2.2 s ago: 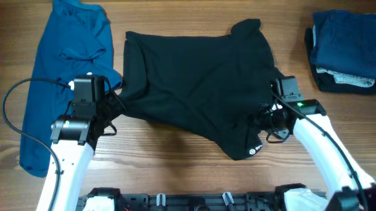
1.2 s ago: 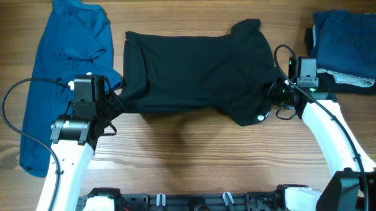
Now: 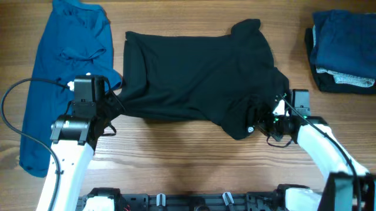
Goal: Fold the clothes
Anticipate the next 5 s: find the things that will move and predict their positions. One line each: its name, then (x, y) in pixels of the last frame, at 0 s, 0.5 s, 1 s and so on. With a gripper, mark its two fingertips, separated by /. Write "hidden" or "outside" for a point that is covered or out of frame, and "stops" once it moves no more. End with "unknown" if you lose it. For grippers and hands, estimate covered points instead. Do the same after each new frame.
black T-shirt: (204, 79) (204, 81) (203, 83) stops
robot's left gripper: (110, 104)/(110, 104) (102, 107)/(102, 107) (100, 110)/(100, 110) (108, 99)/(108, 99) (114, 97)/(114, 97) (99, 99)/(117, 87) (97, 59)/(115, 49) (115, 47)/(129, 40) (115, 52)/(130, 46) (120, 55)/(131, 52) (124, 57)/(124, 57)
robot's right gripper: (255, 123)/(255, 123) (280, 123)/(281, 123) (285, 106)/(286, 107) (275, 87)/(275, 87) (266, 85)/(266, 85) (260, 66)/(280, 74) (256, 40)/(276, 43) (241, 24)/(261, 24) (231, 30)/(251, 28) (231, 31)/(250, 29) (230, 25)/(250, 24)

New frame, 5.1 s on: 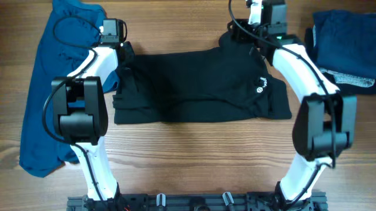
black T-shirt: (201, 86) (201, 86) (201, 86) (200, 86) (201, 93) (202, 100) (202, 101) (202, 100) (201, 98) (218, 91) (224, 89)
robot's left gripper: (124, 57)/(124, 57) (124, 58)/(124, 58) (124, 58)/(124, 58) (114, 55)/(114, 55) (112, 72)/(112, 72) (112, 85)/(112, 85) (100, 88)/(125, 80) (87, 65)/(115, 54) (86, 65)/(116, 54) (106, 76)/(132, 65) (133, 111)/(152, 100)
robot's right gripper: (229, 25)/(248, 25) (232, 31)/(247, 36) (241, 37)/(241, 37) (248, 27)/(249, 27) (262, 60)/(263, 60) (265, 83)/(266, 83) (267, 89)/(285, 93) (254, 83)/(255, 83) (253, 94)/(253, 94) (268, 80)/(276, 83) (262, 51)/(284, 59)

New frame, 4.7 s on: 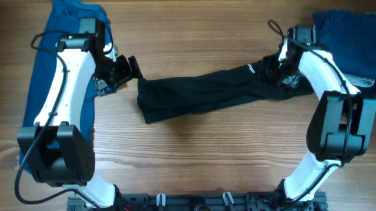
black T-shirt: (223, 90) (225, 88) (220, 89) (215, 90) (217, 90) (218, 90) (219, 90) (219, 90) (221, 91) (223, 91) (211, 91)
robot's left gripper: (117, 90)/(142, 78) (136, 112)/(154, 101) (155, 105)/(157, 104) (118, 101)/(118, 101) (166, 86)/(166, 86) (175, 95)/(200, 97) (189, 86)/(210, 88) (193, 80)/(215, 82) (182, 70)/(205, 71) (151, 69)/(173, 65) (123, 69)/(146, 62)
robot's right gripper: (259, 72)/(280, 80) (261, 50)/(283, 58) (260, 52)/(281, 60) (260, 54)/(282, 62) (260, 55)/(282, 63) (260, 56)/(282, 64) (260, 56)/(282, 65) (257, 76)/(278, 82) (263, 82)/(267, 83) (272, 82)/(272, 82) (225, 74)/(226, 74)

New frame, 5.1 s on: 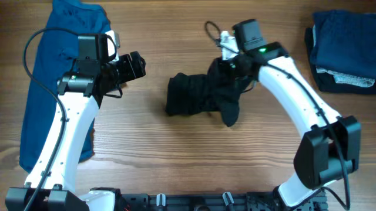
black T-shirt: (208, 91) (189, 95) (173, 98) (172, 98) (171, 98) (171, 98) (171, 98) (171, 98) (171, 98) (171, 98) (168, 95)
robot's left gripper: (119, 69)/(143, 62) (114, 69)/(140, 62) (94, 66)/(120, 54) (76, 55)/(101, 38) (72, 46)/(96, 29) (75, 54)/(99, 36) (76, 58)/(100, 40) (82, 67)/(106, 49) (136, 84)/(163, 89) (153, 92)/(176, 105) (154, 87)/(154, 87)
robot's right gripper: (212, 75)/(213, 75) (168, 79)/(169, 78) (137, 91)/(151, 83) (129, 107)/(150, 96) (118, 116)/(139, 101) (176, 94)/(194, 90) (173, 117)/(173, 117) (158, 96)/(176, 91) (193, 56)/(219, 55) stops

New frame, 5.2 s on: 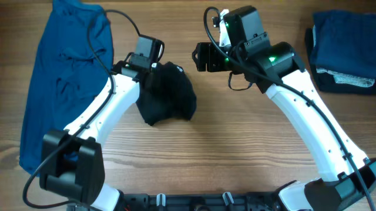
black T-shirt: (166, 94) (164, 92) (163, 91) (163, 91) (163, 95) (165, 99) (167, 101) (167, 101) (170, 101) (175, 98) (186, 90)
robot's left gripper: (148, 71)/(148, 71) (129, 87)/(138, 89) (124, 90)/(138, 88) (129, 89)/(137, 88) (129, 89)/(137, 88) (120, 88)/(127, 87) (136, 101)/(145, 98) (145, 122)/(153, 118) (137, 116)/(151, 110) (156, 109)/(156, 109) (163, 93)/(163, 93)
robot's right gripper: (194, 55)/(220, 54) (194, 59)/(221, 58) (181, 90)/(194, 90) (168, 100)/(179, 103) (170, 101)/(170, 101) (169, 116)/(178, 117) (203, 56)/(230, 64) (213, 51)/(239, 58) stops

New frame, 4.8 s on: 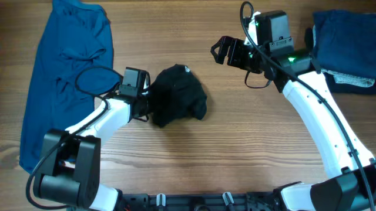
black T-shirt: (177, 95) (200, 83) (202, 79) (199, 79) (199, 79) (202, 77) (208, 74) (209, 72) (207, 71) (216, 64) (233, 53)
robot's left gripper: (157, 104)/(157, 104) (195, 90)/(198, 88) (192, 95)/(209, 81) (146, 59)/(159, 44) (110, 75)/(122, 55) (106, 83)/(119, 62) stops
robot's right gripper: (213, 50)/(239, 57) (221, 46)/(247, 55) (234, 45)/(257, 58) (229, 54)/(251, 69) (183, 84)/(194, 104) (192, 80)/(208, 91) (220, 76)/(242, 88) (212, 91)/(222, 112) (215, 85)/(220, 102) (213, 85)/(213, 86) (239, 52)/(240, 53)

